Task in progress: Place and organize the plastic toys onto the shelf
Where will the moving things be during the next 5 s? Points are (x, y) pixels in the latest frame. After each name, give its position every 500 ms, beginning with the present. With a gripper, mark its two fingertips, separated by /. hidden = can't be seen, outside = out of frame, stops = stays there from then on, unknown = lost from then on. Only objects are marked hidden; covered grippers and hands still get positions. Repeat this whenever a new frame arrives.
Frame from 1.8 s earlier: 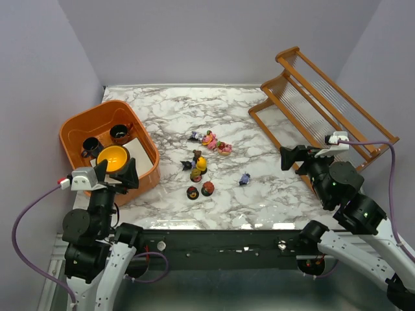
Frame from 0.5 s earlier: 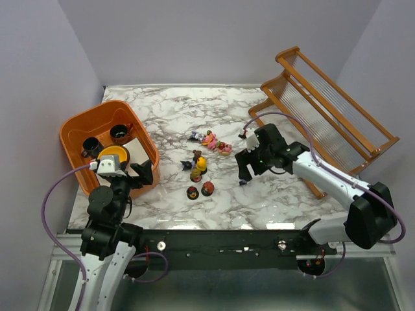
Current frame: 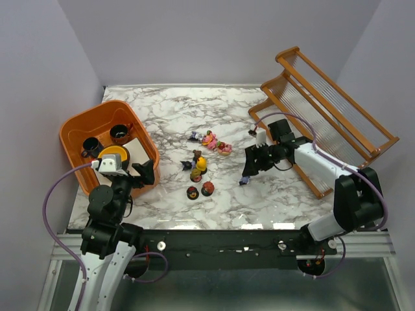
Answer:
light purple toy figure: (244, 179) (244, 179) (244, 181) (245, 177) (246, 166) (245, 154) (244, 148) (243, 149) (244, 149) (234, 153) (232, 160)
robot's left gripper: (129, 159)/(152, 159) (129, 159)/(152, 159) (130, 159)/(153, 159) (130, 159)/(153, 159) (152, 150)/(173, 153) (208, 146)/(226, 158) (227, 148)/(241, 161) (235, 149)/(244, 157) (241, 153)/(244, 156) (230, 157)/(232, 160) (223, 164)/(223, 168)
robot's right gripper: (243, 174)/(253, 170) (242, 171)/(248, 168) (240, 173)/(246, 172) (246, 173)/(246, 173) (250, 151)/(250, 151) (250, 140)/(250, 140) (247, 141)/(247, 141) (247, 142)/(247, 142) (247, 142)/(247, 142) (241, 143)/(254, 138) (240, 165)/(248, 146)

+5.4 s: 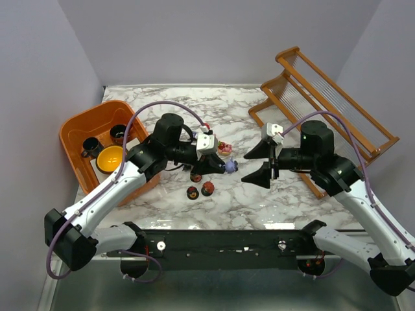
light purple toy figure: (230, 167) (232, 166) (233, 168) (233, 166) (232, 162) (257, 121) (291, 83) (303, 72) (303, 69) stops
robot's left gripper: (225, 167)/(225, 171) (227, 166)/(227, 170) (229, 168)/(228, 172) (229, 168)/(229, 172) (225, 156)/(226, 170) (185, 142)/(202, 161) (161, 151)/(183, 161) stops
robot's right gripper: (242, 178)/(244, 157) (239, 178)/(240, 159) (239, 176)/(239, 160) (238, 172)/(238, 165) (238, 166)/(239, 159) (258, 125)/(261, 119) (301, 82)/(307, 78) (306, 74)/(312, 70) (306, 70)/(311, 67) stops

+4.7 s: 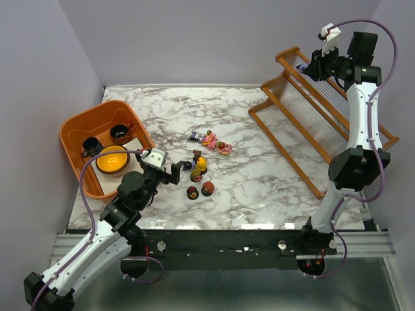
robot's left gripper: (159, 151)/(181, 161) (159, 151)/(181, 161) (159, 151)/(181, 161) (159, 151)/(182, 160) (162, 150)/(184, 159) (170, 138)/(192, 144) (186, 125)/(208, 122) (180, 134)/(197, 123) (187, 136)/(198, 125) (186, 138)/(194, 129) (188, 139)/(195, 132)
robot's right gripper: (304, 71)/(310, 67) (303, 70)/(310, 66) (300, 71)/(312, 64) (303, 67)/(324, 57) (269, 124)/(288, 116) (250, 155)/(266, 149) (252, 160)/(269, 154) (252, 171)/(268, 163) stops

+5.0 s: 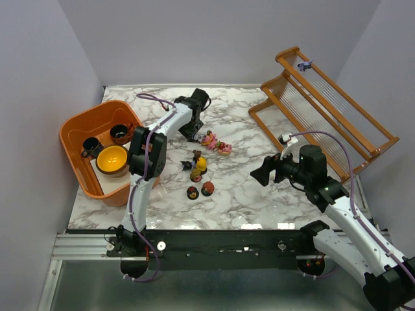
black and purple striped toy figure: (196, 137) (195, 138) hidden hidden hidden hidden hidden hidden hidden (261, 128) (288, 108)
robot's left gripper: (188, 139)/(195, 132) (188, 139)/(194, 134) (180, 131)/(187, 127) (194, 126)/(202, 126) (213, 128)/(222, 133) (235, 139)/(241, 147) (243, 140)/(249, 148) (245, 141)/(251, 150) (242, 139)/(253, 153) (208, 125)/(229, 141) (174, 118)/(198, 127)
robot's right gripper: (251, 172)/(266, 164) (251, 172)/(266, 164) (251, 172)/(265, 164) (247, 160)/(261, 153) (246, 146)/(261, 142) (248, 139)/(261, 136) (245, 143)/(254, 140) (246, 146)/(249, 145) (250, 146)/(250, 146) (267, 126)/(267, 126) (307, 99)/(307, 99)

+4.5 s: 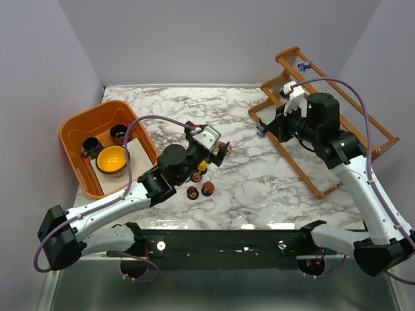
black and purple striped toy figure: (261, 128) (288, 108) (314, 88) (329, 77) (326, 80) stops
robot's left gripper: (208, 125)/(229, 141) (174, 118)/(198, 127) (171, 120)/(195, 129) (171, 120)/(195, 129) (171, 120)/(195, 129) (173, 121)/(196, 130) (174, 121)/(197, 130) stops
robot's right gripper: (267, 126)/(267, 126) (307, 99)/(307, 99) (335, 74)/(335, 74) (335, 77)/(335, 77) (331, 80)/(331, 80) (330, 81)/(330, 81) (330, 80)/(330, 80) (328, 81)/(331, 80) (331, 80)/(335, 78) (326, 80)/(340, 75) (326, 83)/(346, 77)

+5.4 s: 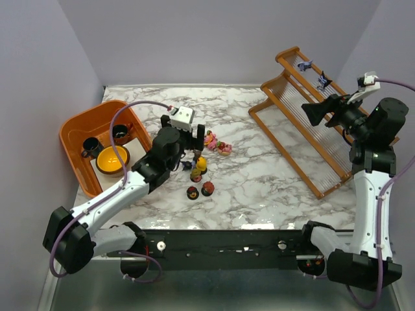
robot's left gripper: (181, 124)/(204, 130) (175, 145)/(196, 145) (174, 156)/(188, 155) (179, 164)/(191, 162) (182, 164)/(192, 162) (184, 162)/(189, 161) (183, 156)/(187, 155) (174, 152)/(189, 149) (176, 156)/(185, 152) (174, 161)/(181, 155) (172, 160)/(182, 152)
robot's right gripper: (304, 104)/(324, 100) (280, 137)/(297, 131) (275, 145)/(292, 136) (272, 149)/(290, 139) (272, 151)/(289, 141) (272, 151)/(289, 141) (271, 151)/(288, 141) (271, 152)/(288, 141) (271, 152)/(288, 142) (270, 154)/(287, 143) (270, 155)/(287, 144)

